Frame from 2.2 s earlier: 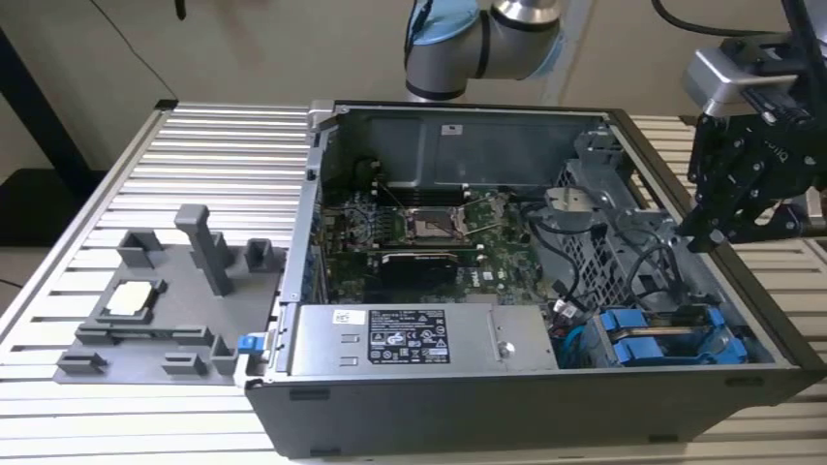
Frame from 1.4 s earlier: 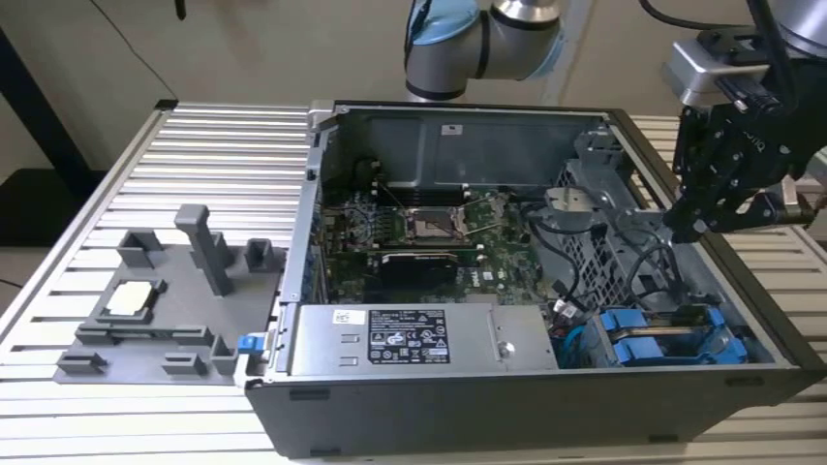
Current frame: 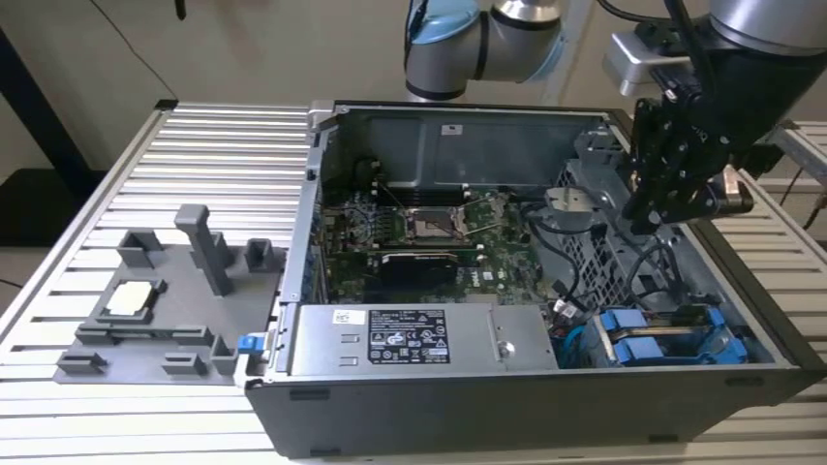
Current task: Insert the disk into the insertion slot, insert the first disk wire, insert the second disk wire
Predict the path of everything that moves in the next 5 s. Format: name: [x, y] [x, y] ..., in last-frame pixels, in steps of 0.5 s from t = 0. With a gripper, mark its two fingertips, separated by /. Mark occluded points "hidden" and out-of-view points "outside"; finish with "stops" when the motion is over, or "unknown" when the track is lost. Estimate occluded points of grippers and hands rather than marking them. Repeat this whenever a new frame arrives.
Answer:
gripper: [635, 214]/[643, 228] [627, 213]/[635, 226] [618, 214]/[626, 228] [609, 216]/[618, 230] [603, 221]/[613, 234] [595, 223]/[605, 236] [596, 221]/[605, 234] [592, 220]/[601, 233] stops

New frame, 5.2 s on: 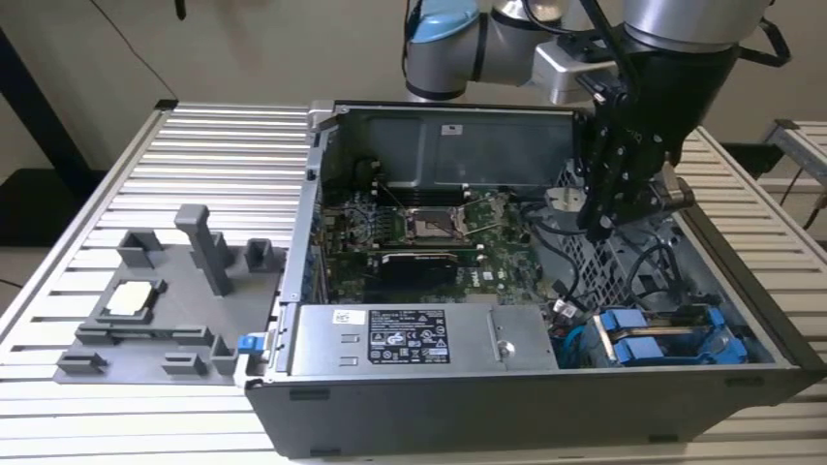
black disk cable with connector: [553, 242] [555, 242] [556, 242] [556, 242] [559, 243] [565, 245] [573, 250] [583, 254] [593, 258] [604, 263] [614, 267]
gripper: [590, 224]/[599, 236] [592, 227]/[596, 233] [593, 228]/[596, 232] [593, 228]/[596, 232] [596, 230]/[599, 235] [604, 239]/[608, 244] [614, 249]/[618, 254] [626, 260]/[630, 266] [639, 272]/[644, 278] [654, 284]/[658, 290] [670, 295]/[675, 301]

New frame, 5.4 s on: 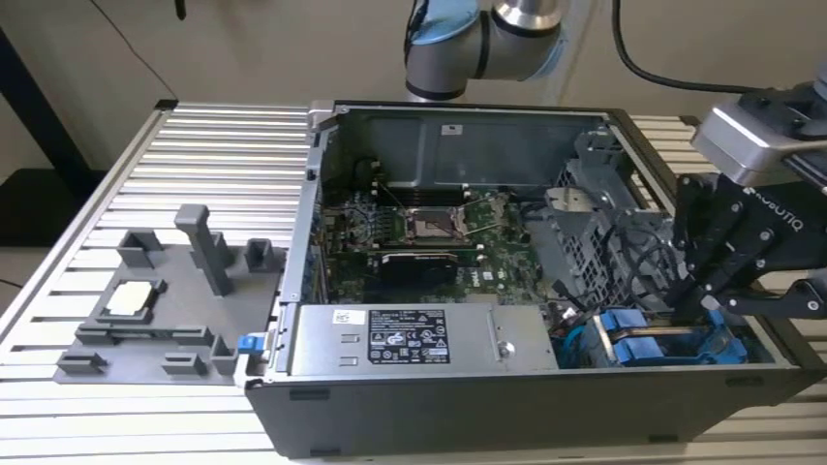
gripper: [683, 301]/[688, 307] [684, 299]/[689, 305] [678, 291]/[683, 297] [677, 290]/[682, 296] [675, 289]/[680, 295] [670, 284]/[674, 290] [670, 289]/[674, 295] [670, 293]/[674, 299] [670, 296]/[674, 302] stops

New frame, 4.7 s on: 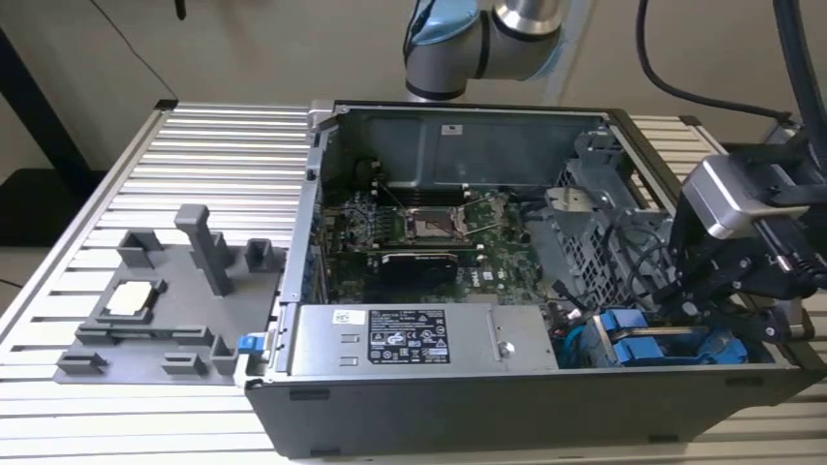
gripper: [669, 299]/[673, 305] [669, 300]/[672, 306] [669, 301]/[672, 308] [669, 302]/[672, 308] [669, 302]/[672, 309] [669, 304]/[672, 310] [668, 304]/[671, 311] [668, 298]/[674, 313] [678, 286]/[685, 301] [690, 272]/[697, 286] [693, 268]/[701, 283]

